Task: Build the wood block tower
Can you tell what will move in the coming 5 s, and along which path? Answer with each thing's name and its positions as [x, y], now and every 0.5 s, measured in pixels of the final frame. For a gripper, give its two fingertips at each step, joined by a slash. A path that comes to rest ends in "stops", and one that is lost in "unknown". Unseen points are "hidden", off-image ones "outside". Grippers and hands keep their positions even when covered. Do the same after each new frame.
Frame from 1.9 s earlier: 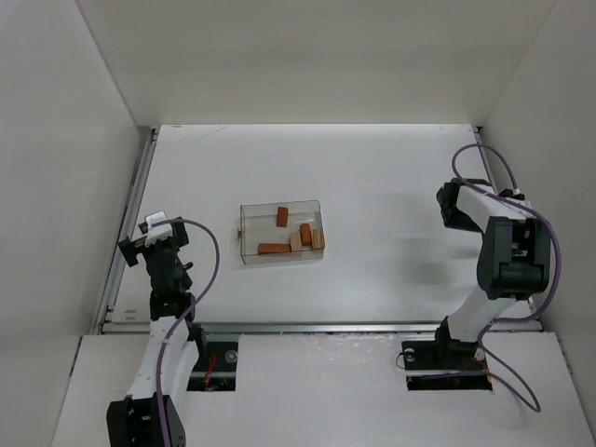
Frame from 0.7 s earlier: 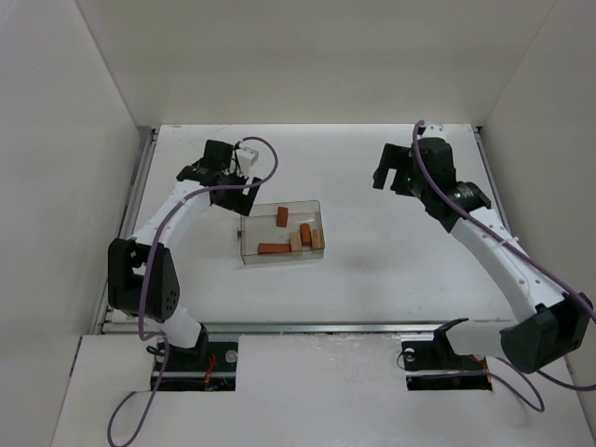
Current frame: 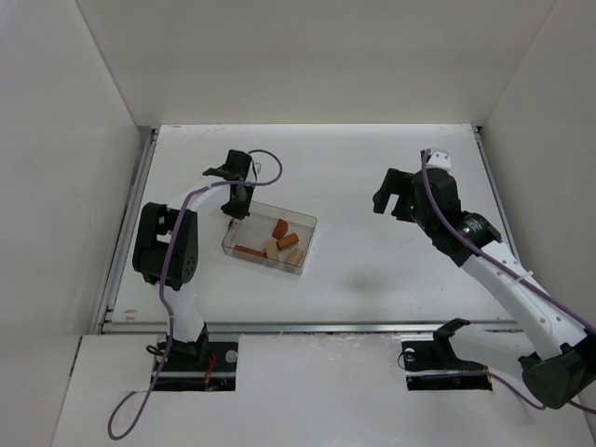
clear plastic box: [269, 237] [228, 176] [246, 174] [265, 177] [246, 170] [224, 187] [212, 203] [206, 203] stops
long red-brown block: [250, 251] [220, 197] [234, 197] hidden [291, 239] [291, 239] [291, 239] hidden hidden [291, 239] [291, 239]
red-brown cylinder block: [288, 240] hidden hidden hidden [269, 232] [265, 229] [264, 228] hidden hidden [264, 228] [264, 228]
red-brown wedge block: [279, 228] hidden [264, 208] [277, 204] hidden [282, 204] hidden [282, 204] [282, 204] hidden hidden
light wood block: [271, 250] hidden [252, 204] [270, 250] [275, 263] [275, 263] [275, 263] [275, 263] [276, 265] hidden [311, 208]
light wood block: [294, 257] hidden hidden [267, 209] hidden [267, 210] hidden [267, 210] stops
robot's left gripper: [238, 216]/[240, 217] [213, 142]/[215, 142] [251, 147]/[251, 148] [281, 156]/[281, 157] [262, 143]/[262, 144] [193, 131]/[194, 132] [179, 196]/[181, 196] [169, 193]/[182, 194] [159, 151]/[182, 152] [182, 106]/[210, 126] [296, 178]/[300, 204]
robot's right gripper: [376, 196]/[409, 201] [371, 196]/[404, 202] [369, 199]/[401, 205] [374, 202]/[406, 209] [374, 202]/[406, 209] [338, 221]/[367, 215] [283, 234]/[303, 216] [266, 275]/[274, 254] [277, 266]/[279, 262] [291, 218]/[297, 209] [307, 216]/[314, 206]

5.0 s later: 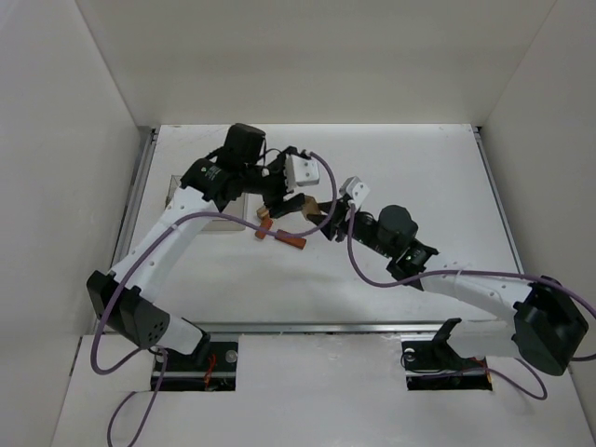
light wood block: [311, 208] [311, 211] [311, 213] [310, 215] [309, 217] [308, 216] [302, 212] [306, 216] [312, 217] [314, 220] [315, 221]
robot's left gripper: [299, 182]/[303, 208] [303, 204]/[304, 218] [302, 195]/[303, 218] [302, 198]/[303, 219] [302, 208]/[303, 220] [302, 206]/[303, 220] [299, 204]/[301, 214] [303, 203]/[305, 212] [313, 208]/[314, 218] [316, 214]/[316, 223] [314, 211]/[316, 225]
robot's right gripper: [307, 215]/[314, 205] [304, 216]/[310, 206] [303, 220]/[309, 209] [302, 222]/[308, 212] [303, 224]/[308, 214] [302, 223]/[307, 213] [297, 230]/[312, 203] [330, 239]/[349, 213] [361, 245]/[385, 222] stops

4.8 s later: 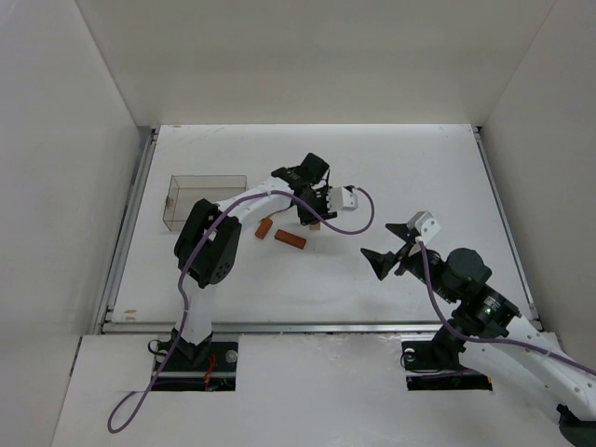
light wood block: hidden hidden [267, 210] [267, 210] [267, 210] [267, 210] hidden [304, 174] [316, 185] stops
robot's left gripper: [316, 214]/[316, 223] [313, 209]/[315, 225] [302, 179]/[312, 203] [262, 196]/[273, 207] [262, 204]/[272, 213] [263, 209]/[269, 214] [264, 159]/[271, 166] [306, 178]/[309, 187] [312, 182]/[315, 192] [312, 185]/[315, 195] [308, 176]/[315, 198]
robot's right gripper: [360, 247]/[384, 225] [360, 248]/[383, 225] [355, 246]/[378, 223] [345, 236]/[368, 214] [349, 234]/[373, 213] [347, 234]/[371, 213] [348, 160]/[380, 155] [324, 161]/[347, 160] [313, 175]/[334, 174] [313, 180]/[321, 180] [309, 183]/[317, 183]

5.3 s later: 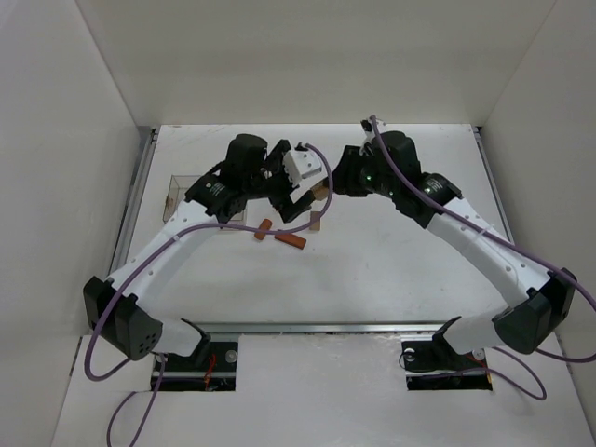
light wood block: [321, 191] [351, 218] [348, 223] [341, 223] [338, 221] stops
robot's left gripper: [296, 172]/[311, 207] [251, 204]/[277, 230] [239, 209]/[267, 233] [238, 206]/[267, 229] [238, 204]/[266, 228] stops
robot's right gripper: [326, 180]/[335, 181] [350, 209]/[361, 209] [345, 216]/[356, 215] [337, 213]/[347, 212] stops

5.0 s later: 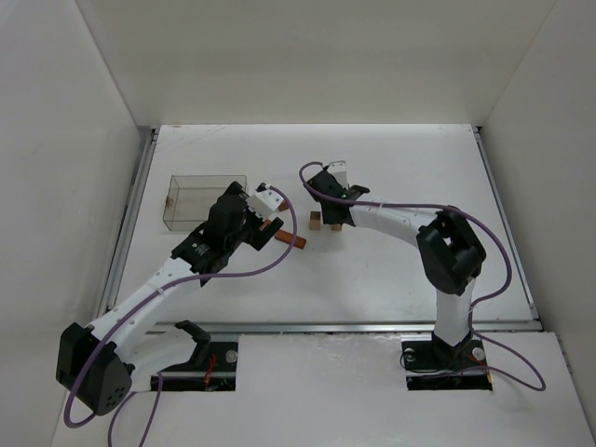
long red-brown block: [291, 239] [291, 239] [291, 239] hidden hidden [291, 239] [291, 240] [296, 239] [322, 203] [327, 208] [329, 213]
robot's left gripper: [237, 201]/[265, 225] [237, 201]/[265, 225] [237, 201]/[265, 225] [263, 218]/[276, 251] [288, 221]/[285, 252] [291, 232]/[285, 252] [293, 237]/[290, 244] [291, 240]/[290, 248] [319, 200]/[319, 209] [326, 205]/[327, 212] [330, 209]/[330, 216]
robot's right gripper: [334, 215]/[344, 214] [335, 215]/[344, 214] [330, 217]/[345, 215] [326, 195]/[354, 193] [343, 191]/[371, 183] [343, 190]/[371, 178] [347, 189]/[374, 176] [350, 185]/[380, 174] [374, 161]/[405, 159] [406, 149]/[438, 153] [403, 157]/[434, 159]

